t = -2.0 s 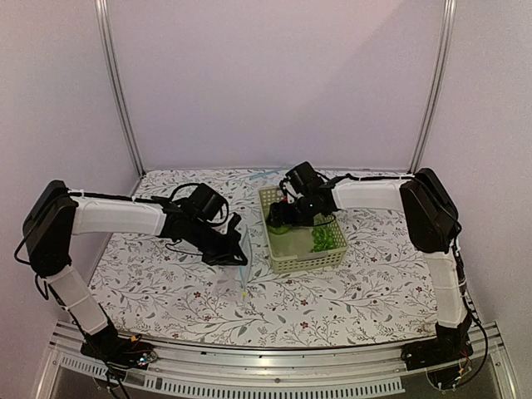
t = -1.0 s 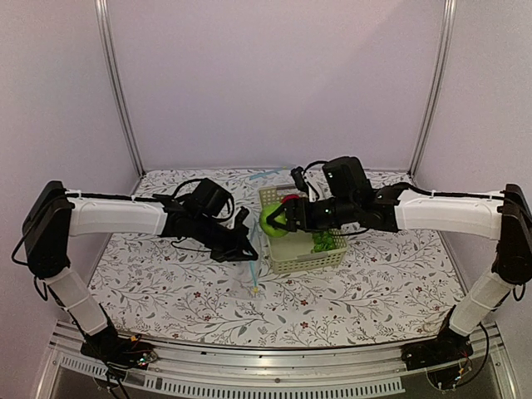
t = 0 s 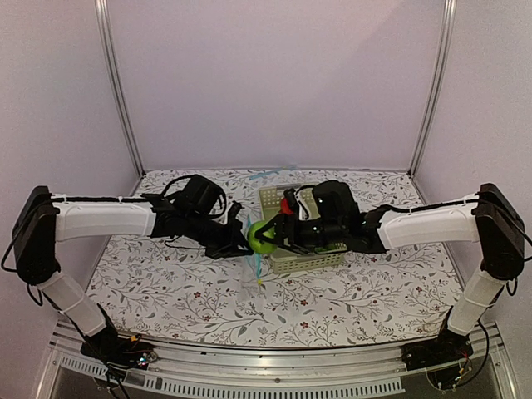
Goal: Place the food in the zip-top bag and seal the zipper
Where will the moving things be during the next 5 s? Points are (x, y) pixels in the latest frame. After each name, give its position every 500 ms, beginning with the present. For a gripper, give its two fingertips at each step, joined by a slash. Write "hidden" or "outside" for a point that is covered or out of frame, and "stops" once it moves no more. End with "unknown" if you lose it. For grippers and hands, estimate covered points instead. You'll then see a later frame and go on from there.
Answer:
green apple: (263, 237) (279, 223) (296, 209) (300, 232) (296, 236) (287, 226) (281, 220) (281, 226) (281, 230) stops
clear zip-top bag with blue zipper: (252, 262) (258, 256) (264, 249) (260, 251) (258, 252) (259, 252) (260, 252) (260, 251) (261, 250) (258, 246) (255, 241)
robot's left gripper: (253, 252)/(253, 252) (258, 242)/(258, 242) (268, 241)/(268, 241) (258, 242)/(258, 242) (259, 242)/(259, 242) (261, 240)/(261, 240) (261, 241)/(261, 241) (249, 242)/(265, 235) (251, 246)/(263, 241) (253, 241)/(253, 241) (240, 239)/(240, 239)
robot's right gripper: (256, 237)/(272, 244) (266, 246)/(287, 248) (288, 210)/(307, 213) (293, 236)/(316, 237) (290, 225)/(317, 225) (259, 245)/(273, 246) (260, 251)/(264, 252) (265, 247)/(265, 247) (264, 249)/(264, 249) (263, 248)/(263, 248) (280, 238)/(280, 238)

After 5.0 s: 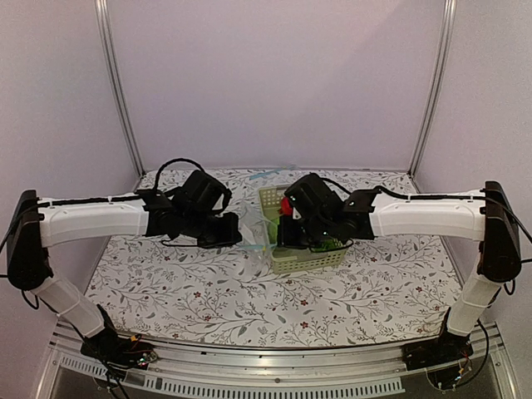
clear zip-top bag with blue zipper: (254, 241) (252, 250) (249, 258) (251, 261) (254, 256) (262, 253) stops
green grape bunch: (325, 240) (325, 240) (325, 240) (322, 237) (322, 234) (318, 216) (289, 227) (297, 219) (303, 241) (302, 249) (301, 249)
robot's left gripper: (241, 239)/(241, 239) (243, 241)/(243, 241) (249, 247)/(249, 247) (257, 249)/(257, 249) (259, 244)/(259, 244) (263, 241)/(263, 241) stops
robot's right gripper: (280, 238)/(280, 238) (283, 218)/(302, 219) (310, 240)/(330, 238) (313, 243)/(335, 238) (321, 240)/(325, 239) (326, 201)/(329, 201) (298, 213)/(300, 213) (311, 194)/(314, 194) (300, 221)/(320, 221) (267, 228)/(282, 226) (261, 241)/(270, 240)

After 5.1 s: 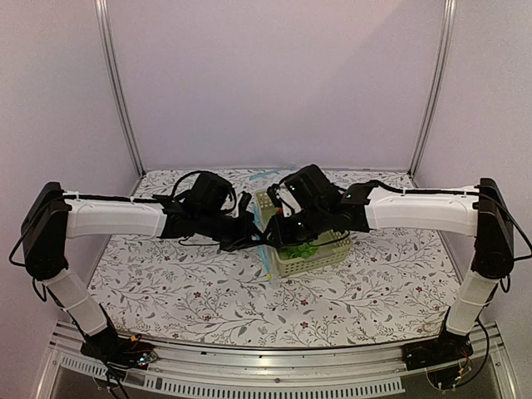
green grape bunch: (301, 249) (301, 249) (301, 249) (301, 249) (301, 249) (301, 249) (301, 249) (302, 247) (307, 239) (294, 232) (280, 226)
robot's right gripper: (262, 240)/(269, 240) (273, 240)/(273, 240) (273, 239)/(273, 239) (273, 239)/(273, 239) (288, 235)/(289, 235) (287, 230)/(307, 230) (296, 242)/(324, 238) (285, 252)/(306, 248) (302, 243)/(309, 243) (298, 222)/(305, 222) (276, 226)/(282, 227)

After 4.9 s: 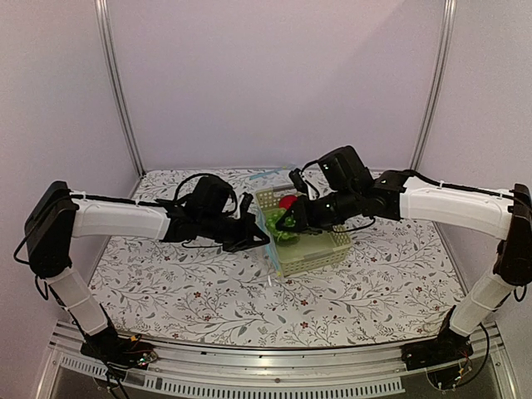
green grape bunch: (281, 227) (278, 225) (276, 225) (274, 225) (272, 227) (273, 228) (274, 230) (276, 233) (280, 237) stops
robot's right gripper: (278, 227)/(284, 228) (271, 230)/(277, 232) (270, 228)/(276, 229) (267, 222)/(272, 224) (265, 226)/(270, 229) (270, 233)/(275, 236) (279, 237)/(286, 238) (273, 245)/(279, 245) (276, 253)/(283, 253) (278, 253)/(284, 253) (272, 246)/(277, 246)

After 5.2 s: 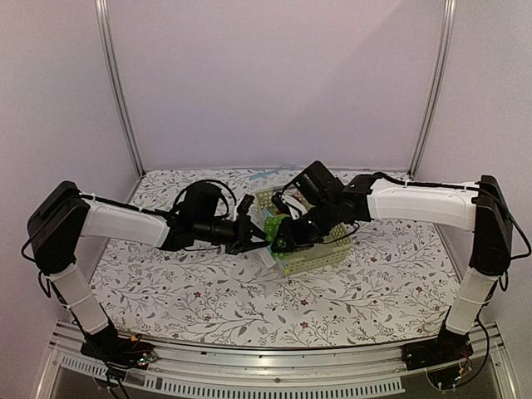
green grape bunch: (278, 237) (281, 240) (285, 240) (289, 239) (289, 239) (288, 239) (285, 239) (283, 239) (283, 240) (283, 240) (286, 242)
robot's left gripper: (272, 242)/(272, 242) (274, 239)/(274, 239) (275, 239)/(275, 239) (282, 238)/(282, 238) (283, 237)/(283, 237) (279, 245)/(279, 245) (275, 250)/(275, 250) (275, 250)/(275, 250) (275, 249)/(275, 249) (275, 247)/(275, 247) (278, 244)/(278, 244)
robot's right gripper: (273, 250)/(279, 249) (275, 260)/(281, 259) (280, 254)/(285, 253) (288, 250)/(293, 248) (287, 256)/(292, 254) (287, 253)/(292, 251) (284, 257)/(289, 255) (280, 253)/(286, 252) (277, 250)/(284, 251) (279, 250)/(285, 250) (277, 256)/(291, 254)

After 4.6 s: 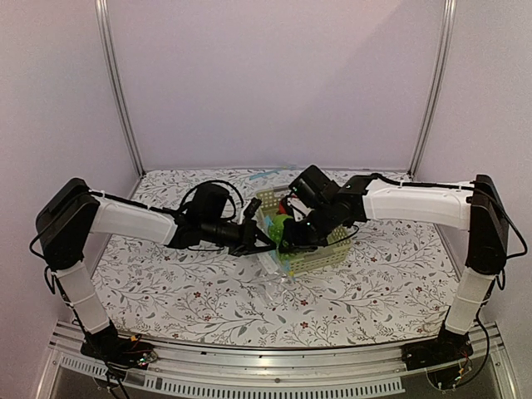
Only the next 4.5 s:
clear zip-top bag with blue zipper: (272, 260) (266, 257) (262, 253) (259, 250) (256, 251) (257, 251) (258, 250) (261, 249) stops
green grape bunch: (283, 240) (287, 243) (285, 250) (283, 254) (281, 252) (281, 251) (282, 252) (286, 240) (306, 231) (314, 237)
robot's left gripper: (275, 247)/(275, 247) (278, 244)/(278, 244) (273, 246)/(273, 246) (273, 244)/(273, 244) (273, 244)/(273, 244) (277, 243)/(277, 243) (279, 240)/(279, 240) (274, 238)/(274, 238) (267, 245)/(267, 245) (262, 234)/(262, 234)
robot's right gripper: (280, 251)/(286, 251) (276, 256)/(292, 254) (274, 250)/(294, 248) (279, 250)/(289, 249) (279, 248)/(281, 248) (279, 248)/(281, 248) (279, 248)/(281, 248) (289, 234)/(290, 234) (312, 217)/(314, 218) (304, 224)/(324, 225)

